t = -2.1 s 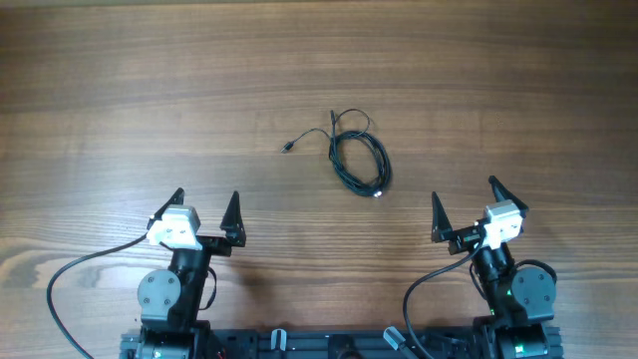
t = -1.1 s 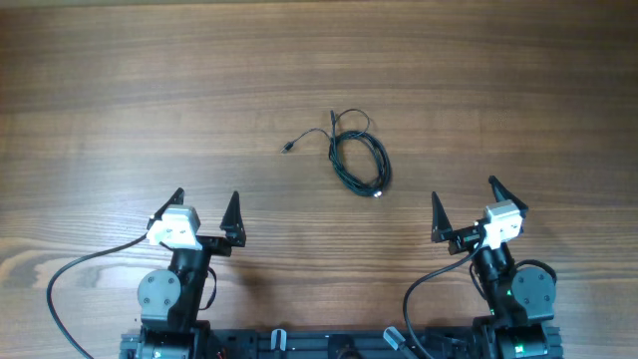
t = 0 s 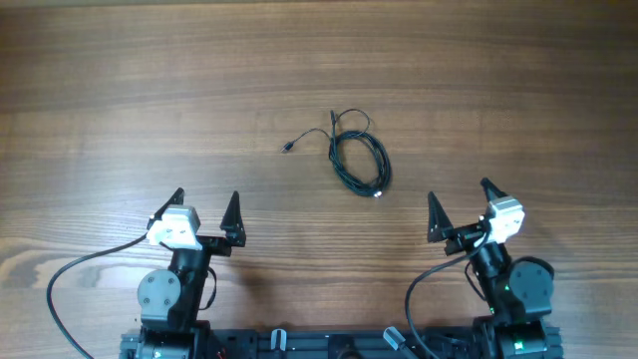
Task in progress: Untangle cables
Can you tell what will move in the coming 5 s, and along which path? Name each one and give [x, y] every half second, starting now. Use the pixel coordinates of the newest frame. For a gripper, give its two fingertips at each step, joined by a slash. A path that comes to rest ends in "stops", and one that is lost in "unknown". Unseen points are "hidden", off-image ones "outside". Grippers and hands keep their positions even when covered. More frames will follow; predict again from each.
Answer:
tangled black cables: [356, 157] [356, 157] [356, 157] [356, 157] [356, 157] [356, 157] [356, 157] [357, 161] [339, 146] [312, 150] [311, 156]
robot's left gripper: [184, 189]/[235, 192] [191, 179]/[246, 195] [232, 154]/[276, 173] [297, 146]/[330, 157] [322, 152]/[349, 143] [323, 162]/[347, 155] [331, 161]/[352, 155] [339, 161]/[339, 161] [317, 138]/[317, 138] [291, 140]/[292, 140] [296, 150]/[296, 150]
robot's right gripper: [430, 194]/[480, 181] [410, 196]/[449, 183] [417, 154]/[458, 157] [428, 135]/[471, 150] [418, 133]/[458, 151] [418, 131]/[457, 148] [418, 134]/[458, 152] [419, 134]/[459, 152] [364, 136]/[395, 137] [330, 162]/[350, 167] [340, 172]/[341, 172]

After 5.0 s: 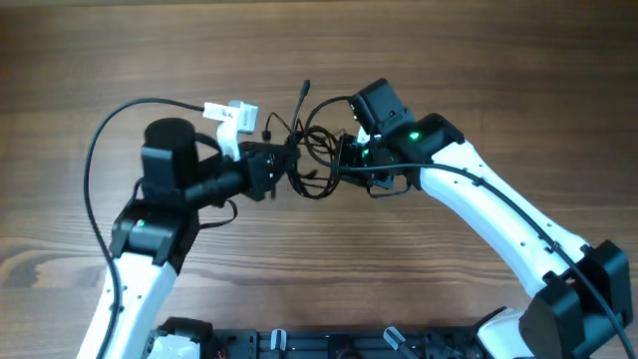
tangled black cables: [311, 156] [306, 164] [318, 168] [325, 171] [326, 176] [327, 177] [322, 168] [296, 157] [275, 157] [278, 163] [284, 172]
robot's left gripper: [296, 150]/[296, 150] [277, 172]/[277, 172] [289, 182]/[290, 184] [282, 178]/[292, 184] [299, 179]/[313, 183] [325, 174]/[328, 173] [304, 152]/[304, 152] [250, 134]/[250, 134] [234, 127]/[234, 127] [247, 123]/[247, 123] [270, 139]/[270, 139]
robot's right gripper: [340, 172]/[341, 172] [336, 168]/[336, 169] [359, 155]/[360, 155] [340, 157]/[340, 157] [329, 154]/[329, 154] [331, 156]/[331, 156] [389, 167]/[390, 167] [347, 163]/[348, 163] [318, 171]/[334, 166] [308, 157]/[329, 140] [288, 143]/[303, 140]

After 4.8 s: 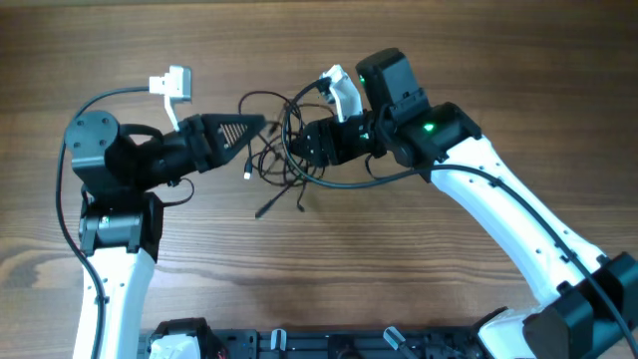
tangled black cables: [282, 157] [291, 188] [320, 194] [334, 198] [339, 203] [352, 210] [352, 208] [324, 186] [289, 178] [278, 183] [283, 174]
robot's left gripper: [264, 123]/[264, 123] [271, 140]/[271, 140] [222, 126]/[223, 125] [281, 164]/[295, 166] [299, 180]/[315, 182] [312, 186]/[325, 192] [348, 210]/[349, 210] [279, 154]/[279, 154] [208, 146]/[208, 146] [256, 169]/[256, 169] [261, 134]/[261, 134]
robot's right gripper: [291, 146]/[312, 139] [284, 166]/[296, 168] [328, 165]/[328, 165] [335, 164]/[335, 164] [322, 163]/[323, 163] [323, 164]/[323, 164] [327, 164]/[327, 164] [396, 156]/[396, 156] [423, 147]/[424, 147] [388, 142]/[411, 147] [306, 159]/[327, 163]

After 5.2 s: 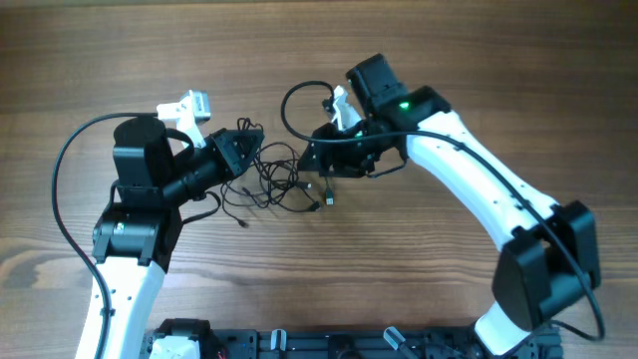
tangled black cables: [272, 177] [284, 163] [302, 145] [307, 169] [303, 179] [284, 182] [296, 171] [286, 166] [289, 167] [341, 182] [323, 181]
robot's left gripper: [261, 134]/[261, 134] [260, 133]/[260, 133] [235, 179]/[243, 174] [235, 150]/[250, 146] [295, 146]/[308, 143] [272, 149]/[273, 149] [276, 137]/[276, 137] [276, 129]/[276, 129] [241, 139]/[241, 139] [179, 162]/[192, 155] [273, 157]/[288, 159]
robot's right gripper: [299, 167]/[318, 172] [278, 175]/[281, 176] [328, 133]/[329, 133] [331, 128]/[331, 128] [319, 138]/[320, 138] [417, 162]/[418, 162] [331, 134]/[360, 128] [314, 128]/[341, 127] [380, 129]/[393, 132] [412, 122]/[413, 122] [337, 94]/[337, 94]

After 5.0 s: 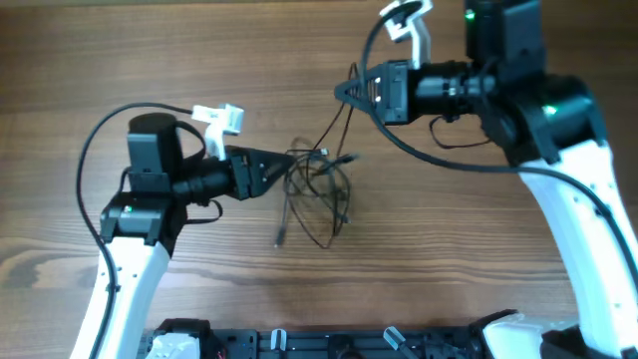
tangled black cables: [321, 181] [341, 185] [341, 190] [318, 197] [314, 215] [303, 205] [290, 187] [305, 170] [338, 152] [361, 141] [348, 161]
robot's left gripper: [278, 157]/[293, 161] [335, 175]/[347, 187] [353, 168]/[353, 168] [311, 179]/[312, 179] [312, 211]/[312, 211] [308, 172]/[308, 172] [285, 143]/[285, 143] [268, 140]/[268, 140] [226, 128]/[226, 128] [188, 122]/[188, 122] [248, 143]/[251, 140]
robot's right gripper: [338, 91]/[338, 91] [340, 96]/[340, 96] [345, 99]/[345, 99] [405, 110]/[406, 110] [384, 81]/[384, 81] [400, 107]/[418, 114] [334, 125]/[368, 106] [291, 157]/[303, 140] [366, 97]/[367, 97] [571, 84]/[572, 85] [459, 95]/[491, 106]

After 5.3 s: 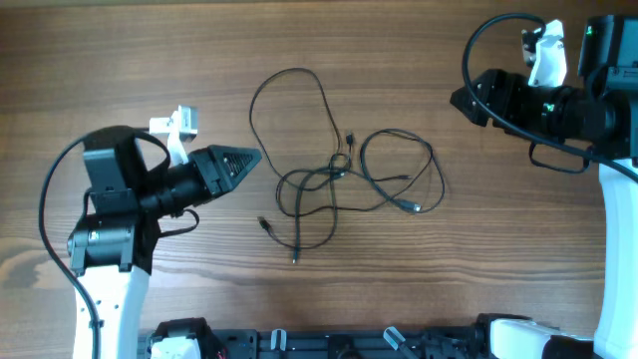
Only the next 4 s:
tangled black cables: [340, 173] [340, 173] [340, 173] [340, 173] [336, 162] [332, 152] [327, 148] stops
robot's left gripper: [252, 159]/[259, 155] [322, 212]/[338, 214] [303, 241]/[321, 247] [319, 266]/[332, 277] [330, 235]/[330, 235] [292, 31]/[292, 31] outside outside outside
robot's right gripper: [453, 99]/[487, 111] [452, 103]/[487, 115] [451, 108]/[487, 118] [452, 110]/[488, 119] [453, 106]/[489, 114] [424, 103]/[454, 105] [265, 128]/[291, 101] [254, 88]/[270, 73] [258, 75]/[264, 66]

